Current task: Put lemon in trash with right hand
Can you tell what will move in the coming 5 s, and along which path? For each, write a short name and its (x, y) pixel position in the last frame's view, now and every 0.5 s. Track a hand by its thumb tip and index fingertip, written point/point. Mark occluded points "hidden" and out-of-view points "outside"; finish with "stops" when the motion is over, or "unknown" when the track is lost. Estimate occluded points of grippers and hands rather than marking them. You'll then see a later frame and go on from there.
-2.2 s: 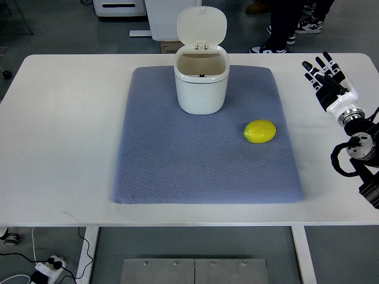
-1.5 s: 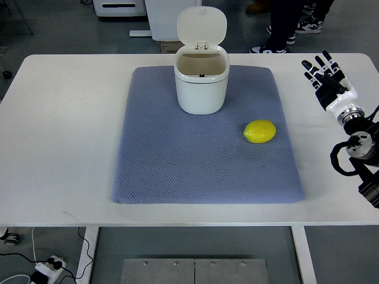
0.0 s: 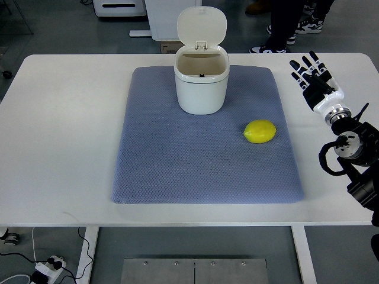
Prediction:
black and white robot hand: (304, 75)/(312, 52) (311, 72)/(319, 48) (304, 65)/(320, 40) (294, 59)/(312, 27) (294, 62)/(304, 22) (296, 69)/(300, 23) (296, 84)/(292, 35) (289, 101)/(274, 52) (278, 112)/(255, 66) (276, 118)/(251, 74) (272, 127)/(247, 85)

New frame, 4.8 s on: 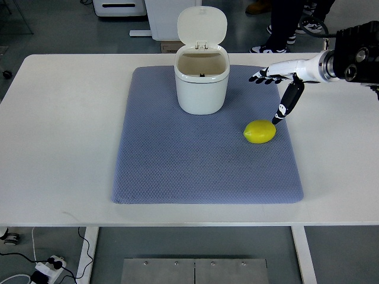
yellow lemon: (260, 131) (260, 131) (260, 131) (260, 132) (261, 130) (264, 118) (272, 89) (265, 61) (250, 47) (235, 38) (226, 36)
black and white robot hand: (274, 123)/(249, 80) (268, 136)/(243, 94) (266, 143)/(242, 106) (264, 143)/(245, 117) (263, 140)/(247, 123) (264, 128)/(251, 110) (272, 99)/(259, 80) (265, 72)/(252, 51) (249, 58)/(238, 35) (234, 50)/(224, 27) (223, 48)/(215, 24)

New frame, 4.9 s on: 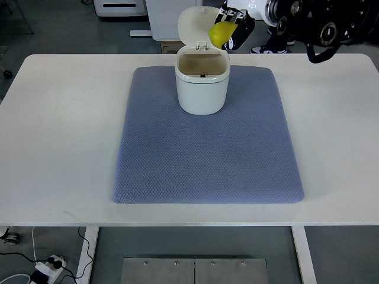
yellow lemon: (226, 35) (226, 39) (223, 42) (211, 45) (210, 53) (208, 53) (209, 54) (200, 77) hidden hidden hidden
black and white robot hand: (223, 47)/(215, 23) (223, 50)/(216, 26) (219, 53)/(213, 29) (207, 56)/(202, 32) (206, 62)/(201, 40) (204, 63)/(199, 40) (204, 63)/(199, 41) (208, 67)/(199, 40) (207, 54)/(198, 47) (220, 57)/(210, 49) (252, 50)/(246, 34)

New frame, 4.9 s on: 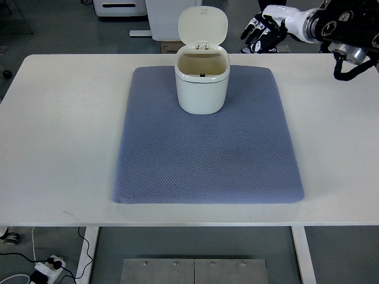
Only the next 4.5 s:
black and white robot hand: (251, 49)/(242, 38) (256, 57)/(264, 19) (258, 50)/(280, 4) (267, 40)/(291, 9) (271, 48)/(294, 29) (286, 44)/(309, 35) (298, 50)/(317, 42) (302, 73)/(306, 49) (296, 82)/(301, 55) (293, 86)/(298, 59)

